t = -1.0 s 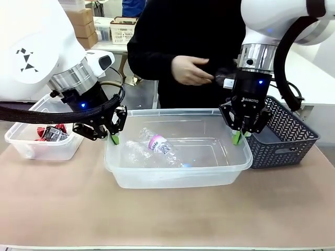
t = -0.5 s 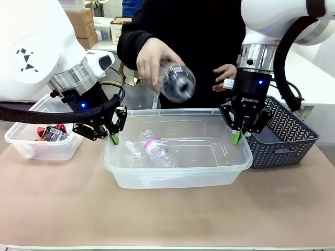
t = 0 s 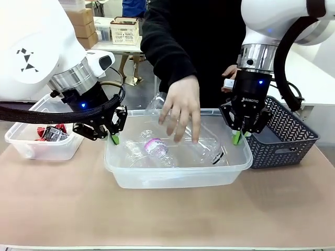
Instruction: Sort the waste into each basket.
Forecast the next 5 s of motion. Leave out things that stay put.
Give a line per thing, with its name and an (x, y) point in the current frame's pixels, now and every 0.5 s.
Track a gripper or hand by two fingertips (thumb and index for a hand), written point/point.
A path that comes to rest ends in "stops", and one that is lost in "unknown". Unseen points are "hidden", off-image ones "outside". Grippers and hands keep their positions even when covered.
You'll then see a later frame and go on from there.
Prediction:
clear plastic bin: (178, 149) (178, 149) (178, 149) (175, 143) (169, 133) (165, 128) (165, 128) (165, 128) (166, 126) stops
large clear plastic bottle: (186, 131) (187, 135) (188, 140) (185, 136) (179, 128) (175, 122) stops
crushed bottle with pink label: (158, 150) (157, 150) (157, 150) (155, 145) (152, 135) (150, 129) (150, 129) (150, 129) (151, 127) stops
crumpled clear plastic: (136, 153) (135, 153) (135, 153) (134, 146) (133, 136) (133, 129) (132, 130) (132, 130) (134, 127) stops
hand on the left: (195, 120)/(195, 142) (171, 101)/(172, 117) (148, 82)/(149, 92) (134, 81)/(139, 92) (128, 91)/(137, 108) (125, 97)/(136, 117) (125, 97)/(137, 117) (125, 97)/(137, 117) (127, 94)/(139, 114) stops
hand on the right: (222, 75)/(224, 84) (206, 77)/(206, 84) (190, 79)/(188, 85) (189, 85)/(184, 94) (199, 94)/(189, 110) (205, 99)/(193, 119) (205, 99)/(193, 119) (205, 99)/(193, 119) (206, 97)/(193, 118) stops
robot's left gripper: (117, 142)/(115, 142) (117, 142)/(115, 142) (117, 142)/(115, 142) (117, 142)/(115, 142) (115, 124)/(113, 125) (118, 121)/(116, 121) (118, 121)/(116, 121) (122, 119)/(112, 122) (131, 106)/(114, 111) (129, 93)/(105, 103) (130, 91)/(106, 101)
robot's right gripper: (238, 144)/(236, 143) (238, 144)/(236, 143) (238, 144)/(236, 143) (238, 144)/(236, 143) (220, 127)/(218, 127) (213, 124)/(212, 124) (214, 125)/(212, 124) (218, 123)/(209, 121) (217, 106)/(203, 100) (223, 105)/(202, 101) (223, 104)/(202, 99)

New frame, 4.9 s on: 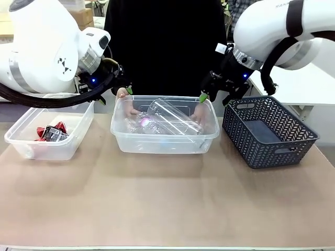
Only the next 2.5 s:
clear plastic bin: (165, 124) (163, 125) (163, 124) (135, 125) (117, 126) (114, 127)
large clear plastic bottle: (175, 120) (174, 121) (175, 120) (143, 123) (122, 126) (119, 127)
crushed bottle with pink label: (150, 126) (149, 126) (150, 125) (130, 123) (117, 123) (114, 123)
crumpled clear plastic: (133, 126) (131, 126) (135, 123) (124, 119) (116, 117) (113, 118)
hand on the left: (125, 96)/(140, 113) (124, 96)/(139, 113) (128, 94)/(135, 116) (129, 93)/(128, 104) (130, 92)/(124, 97) outside
hand on the right: (204, 97)/(191, 117) (202, 97)/(189, 118) (203, 97)/(193, 120) (164, 121)/(156, 138) (154, 124)/(149, 134) (180, 101)/(178, 105)
robot's left gripper: (130, 92)/(106, 101) (130, 92)/(105, 102) (113, 70)/(93, 93) (22, 7)/(34, 50) (56, 31)/(56, 68) (50, 28)/(51, 66)
robot's right gripper: (223, 105)/(202, 100) (224, 102)/(204, 95) (276, 76)/(278, 36) (289, 81)/(298, 40) (291, 75)/(301, 31) (292, 76)/(301, 32)

